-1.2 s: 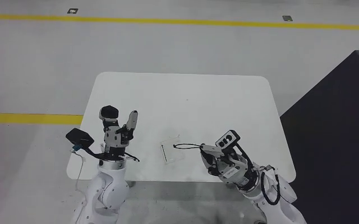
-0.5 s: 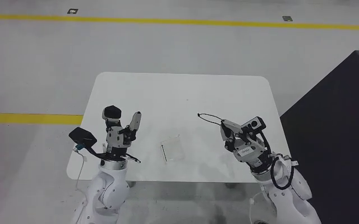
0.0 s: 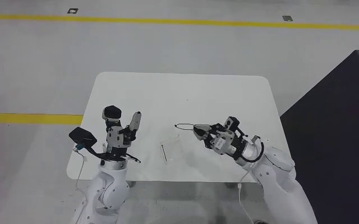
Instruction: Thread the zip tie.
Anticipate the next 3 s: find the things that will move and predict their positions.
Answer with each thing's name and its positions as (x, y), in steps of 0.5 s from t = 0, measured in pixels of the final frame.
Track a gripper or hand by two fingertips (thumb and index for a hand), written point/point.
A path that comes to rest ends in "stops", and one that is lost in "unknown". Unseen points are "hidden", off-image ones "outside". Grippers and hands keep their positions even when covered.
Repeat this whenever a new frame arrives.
black looped zip tie: (187, 127) (176, 142) (174, 148) (174, 152) stops
robot's right gripper: (194, 125)/(194, 125) (179, 139)/(179, 139) (176, 146)/(176, 146) (180, 131)/(181, 133) (187, 124)/(187, 124) (244, 95)/(244, 95) (240, 96)/(242, 95)

